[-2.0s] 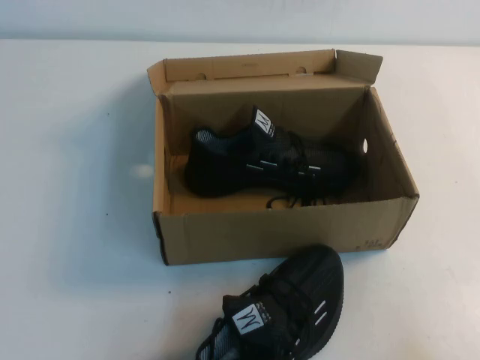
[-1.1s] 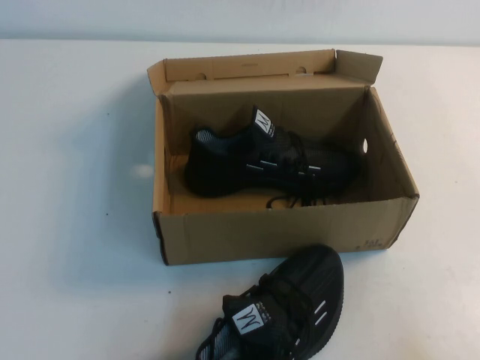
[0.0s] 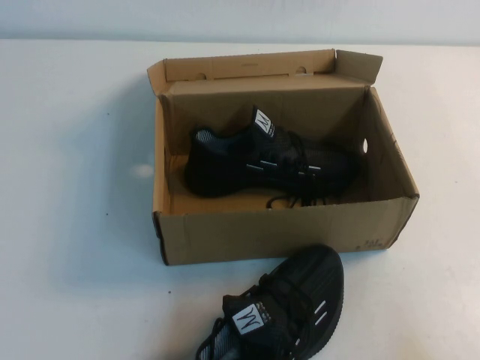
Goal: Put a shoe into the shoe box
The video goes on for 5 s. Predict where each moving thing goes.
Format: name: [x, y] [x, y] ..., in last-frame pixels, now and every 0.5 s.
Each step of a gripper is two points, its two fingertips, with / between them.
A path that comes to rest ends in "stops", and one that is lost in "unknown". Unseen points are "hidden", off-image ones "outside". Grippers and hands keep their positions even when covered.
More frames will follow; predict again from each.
robot's right gripper: outside outside outside outside outside outside [376, 292]/[379, 290] [296, 332]/[309, 319] [257, 348]/[284, 321] [268, 339]/[269, 339] [238, 340]/[271, 311]

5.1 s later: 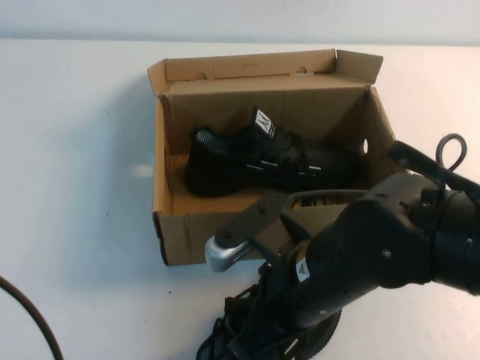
black sneaker: [271, 319] [273, 321] [267, 322] [260, 323] [257, 319] [256, 315] stops
robot's right gripper: [236, 346]/[275, 312] outside/[276, 329] [260, 352]/[263, 349] [257, 324]/[261, 321] [262, 331]/[266, 328] [248, 340]/[252, 337] [225, 320]/[255, 298] [212, 316]/[260, 286] [238, 320]/[284, 287] [217, 314]/[267, 286] [234, 316]/[272, 293]

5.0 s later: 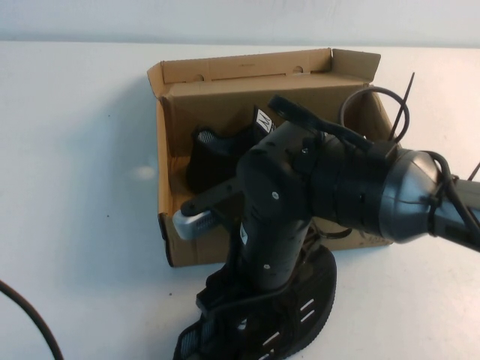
black sneaker: [259, 315] [257, 313] [203, 296] [159, 299] [179, 266] [199, 234] [195, 198] [188, 190] [190, 175] [206, 124] [210, 121]
robot's left gripper: outside outside outside outside outside/[22, 331] [8, 255]/[43, 333] [20, 233]/[57, 312] [61, 195]/[95, 264] [85, 186]/[115, 249] [99, 198]/[114, 258] [143, 113]/[173, 171]
robot's right gripper: [234, 316]/[272, 293] [249, 304]/[252, 302] [217, 274]/[220, 272] [177, 268]/[180, 266] [187, 229]/[191, 227] [228, 184]/[231, 182] [223, 130]/[226, 129] [213, 135]/[216, 134] [198, 108]/[202, 108] [225, 63]/[228, 62] [226, 64]/[229, 64]

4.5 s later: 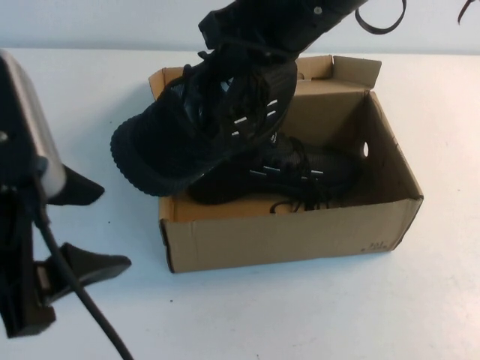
black sneaker: [206, 124] [210, 121] [214, 118] [220, 112] [215, 107] [226, 114] [207, 146] [180, 163] [186, 130] [188, 109] [185, 121]
robot's left gripper: [99, 198]/[114, 258] [143, 113]/[173, 171] [181, 112]/[215, 164] [138, 98]/[177, 147] [137, 94]/[175, 143] [157, 101]/[182, 133] [167, 115]/[169, 118] [157, 130]/[158, 132] [162, 85]/[163, 87] [159, 71]/[161, 72] [148, 86]/[149, 87]
robot's right gripper: [225, 63]/[228, 62] [226, 64]/[229, 64] [222, 68]/[225, 68] [220, 67]/[223, 67] [221, 60]/[224, 60] [215, 59]/[218, 59] [216, 62]/[220, 62] [195, 51]/[228, 43] [227, 13]/outside [253, 60]/[279, 36] [232, 99]/[249, 54]

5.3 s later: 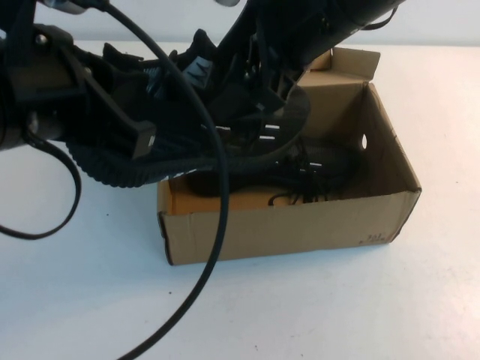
black sneaker: [187, 121] [184, 129] [181, 127] [176, 120] [176, 120] [176, 120] [195, 75] [203, 52] [206, 43] stops
robot's left gripper: [144, 82]/[146, 84] [143, 84]/[145, 85] [143, 83]/[145, 84] [137, 80]/[139, 81] [137, 80]/[139, 81] [137, 78]/[139, 80] [145, 38]/[147, 38] [149, 17]/[151, 18] [153, 9]/[155, 9] [153, 9]/[155, 9] [153, 35]/[155, 35]
robot's right gripper: [212, 110]/[228, 67] [219, 93]/[220, 89] [207, 100]/[231, 81] [213, 92]/[250, 83] [226, 99]/[255, 76] [309, 52]/[340, 50] [317, 74]/[333, 94] [310, 39]/[323, 66] [310, 4]/[319, 39] outside outside/[319, 1]

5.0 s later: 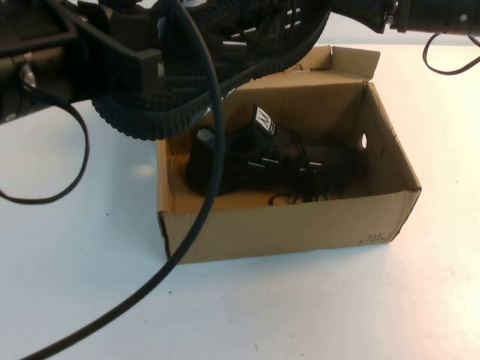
black sneaker: [206, 47] [209, 47] [209, 31] [210, 33] [225, 76] [286, 86] [281, 99] [263, 114] [246, 121] [231, 120] [209, 127]
robot's left gripper: [153, 35]/[155, 35] [154, 30]/[156, 31] outside [165, 2]/[167, 2] [161, 50]/[172, 53] [135, 65]/[184, 81] [135, 89]/[166, 107] [138, 90]/[155, 102] [163, 83]/[180, 96] [186, 86]/[206, 103] [191, 82]/[211, 101]
robot's right gripper: outside/[319, 1] outside/[319, 10] outside/[319, 5] outside/[308, 7] outside/[307, 3] outside [297, 23]/[302, 20] [285, 13]/[289, 7] [271, 22]/[274, 16] [258, 23]/[261, 19] [232, 29]/[235, 24]

